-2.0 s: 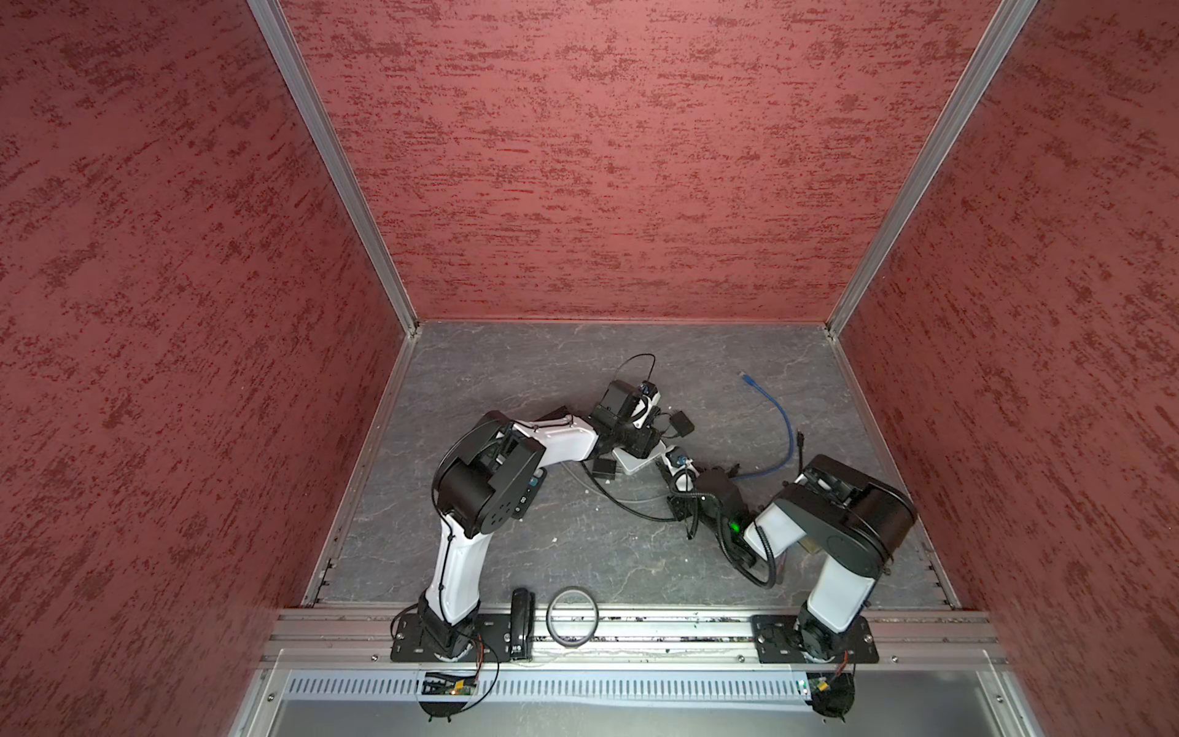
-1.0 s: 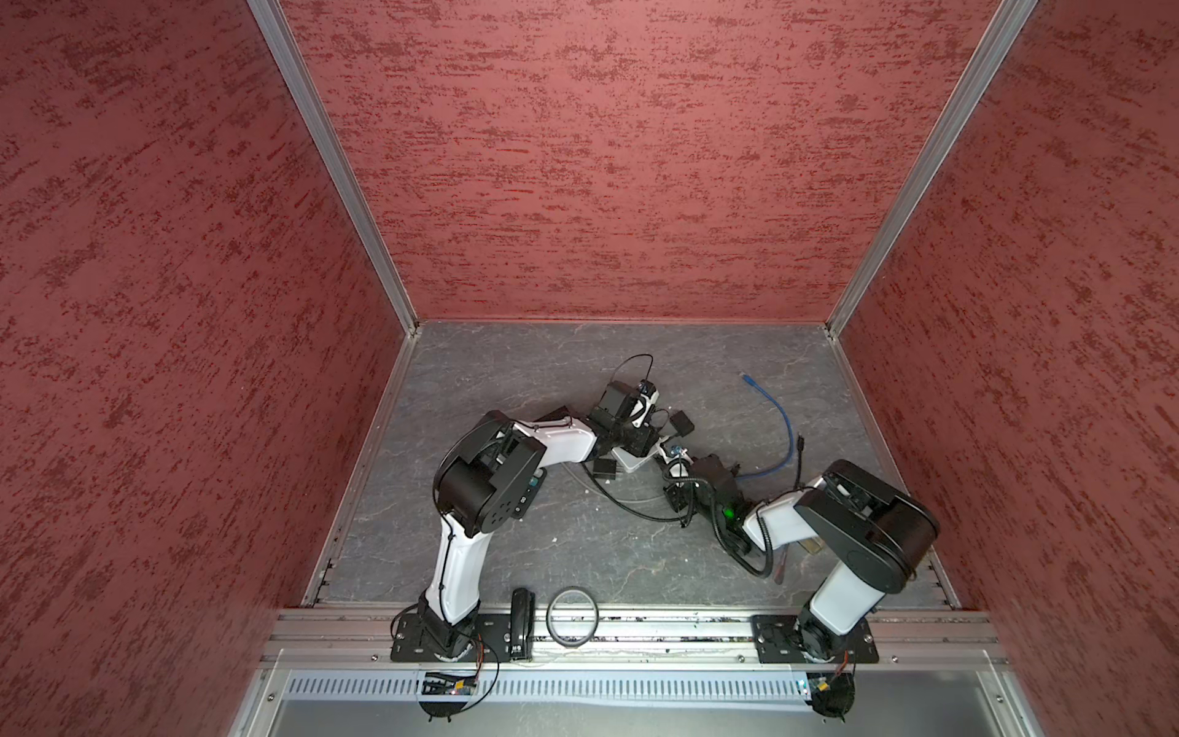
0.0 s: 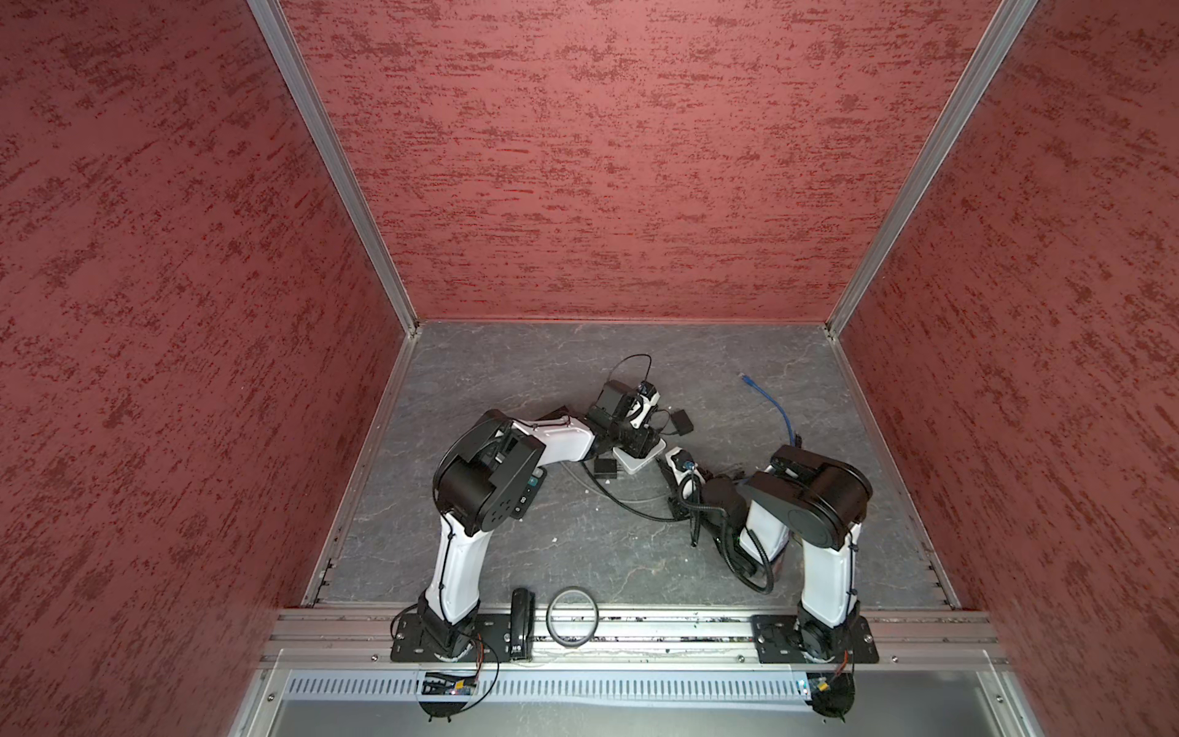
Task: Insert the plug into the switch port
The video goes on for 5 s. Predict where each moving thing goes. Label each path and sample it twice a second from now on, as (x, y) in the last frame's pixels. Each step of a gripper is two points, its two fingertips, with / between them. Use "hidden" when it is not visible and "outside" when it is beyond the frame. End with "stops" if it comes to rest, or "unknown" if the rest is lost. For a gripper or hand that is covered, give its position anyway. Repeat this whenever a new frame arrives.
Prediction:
robot's right gripper: (663, 469)/(666, 467) (664, 467)/(667, 465) (663, 466)/(666, 464) (658, 461)/(663, 458) (662, 452)/(679, 444) (667, 434)/(684, 421) (684, 456)/(694, 439) (706, 486)/(711, 468) (712, 491)/(717, 472) (709, 498)/(713, 478) (704, 496)/(707, 478)

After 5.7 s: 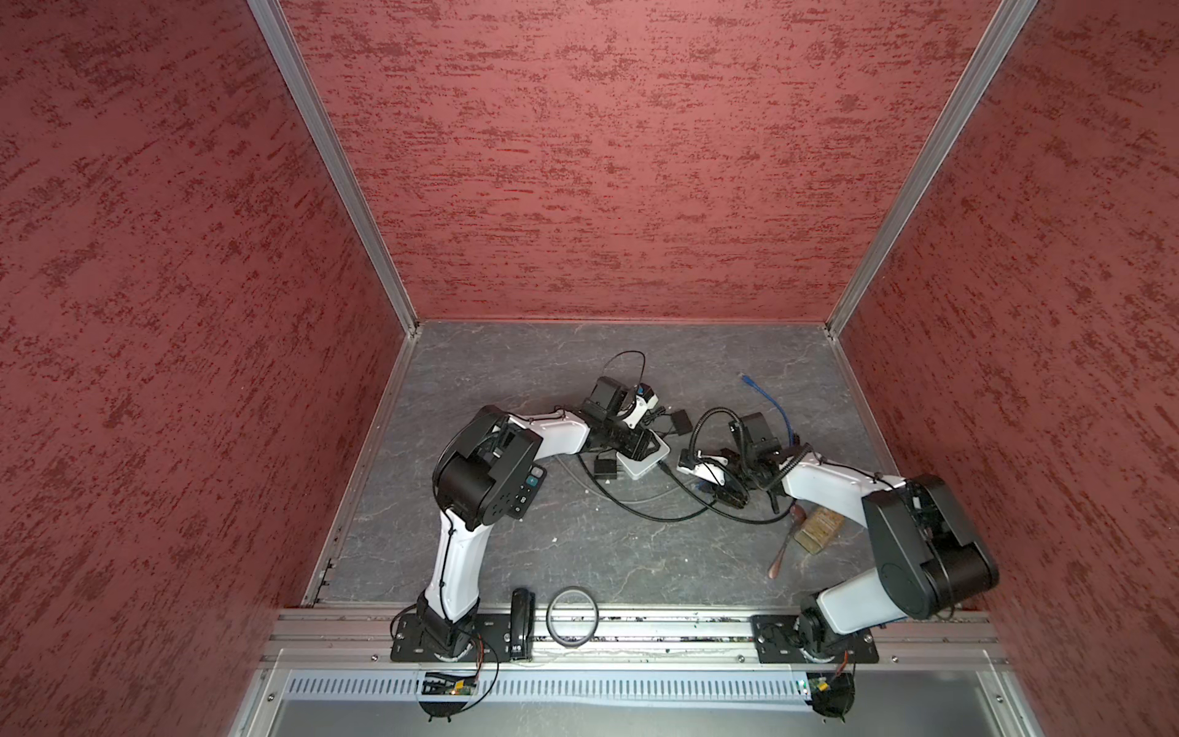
blue ethernet cable: (777, 446) (776, 454) (760, 473) (742, 496) (738, 501) stops
robot's right gripper: (703, 489)/(704, 480) (704, 456)/(706, 451) (684, 447)/(687, 443) (666, 473)/(669, 470) (656, 489)/(660, 486) (659, 482)/(663, 479) (657, 481)/(660, 478) stops

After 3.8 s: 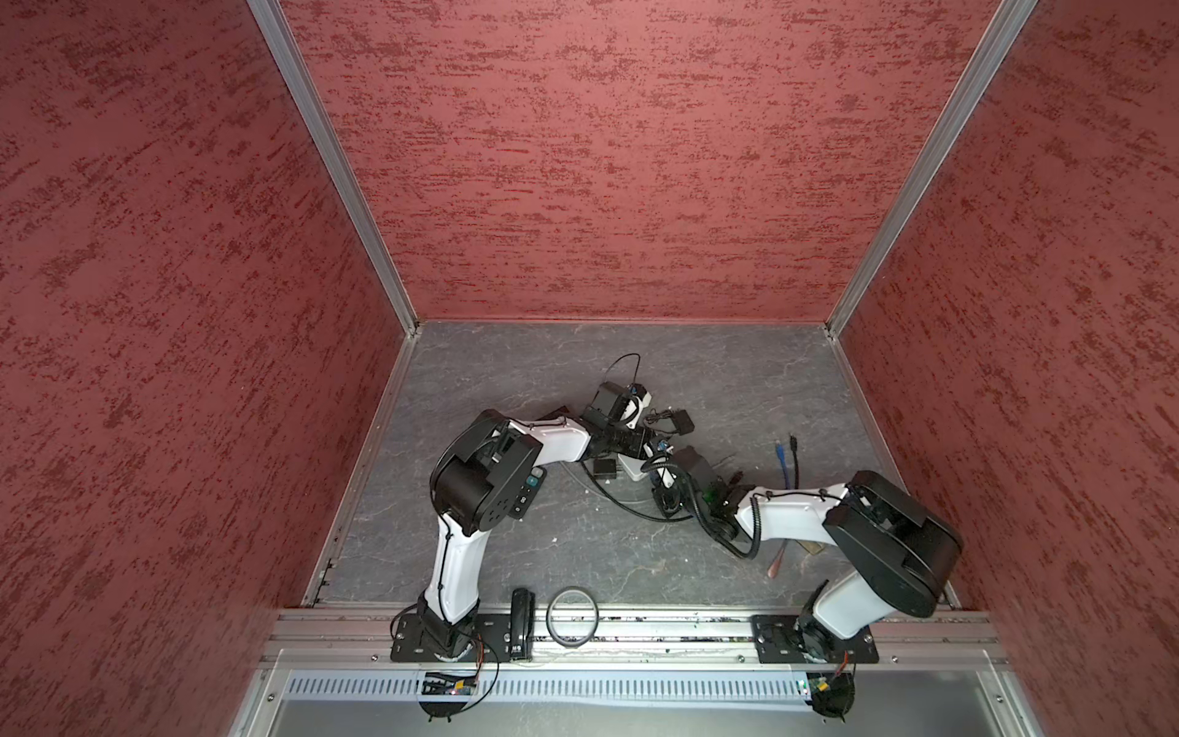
robot's left gripper: (640, 441)/(659, 447) (641, 444)/(661, 451) (640, 443)/(660, 450) (638, 437)/(658, 444) (638, 431)/(659, 438) (652, 429)/(670, 438) (648, 428)/(666, 435) (633, 421)/(651, 423) (628, 411)/(646, 414) (625, 401)/(643, 404) (612, 401)/(632, 407)
robot's right gripper: (653, 480)/(657, 477) (654, 480)/(658, 477) (653, 477)/(657, 474) (648, 471)/(652, 468) (644, 465)/(647, 462) (642, 470)/(645, 467) (654, 470)/(657, 468) (655, 469)/(664, 463) (651, 462)/(669, 452) (665, 429)/(687, 421) (683, 427)/(704, 420)

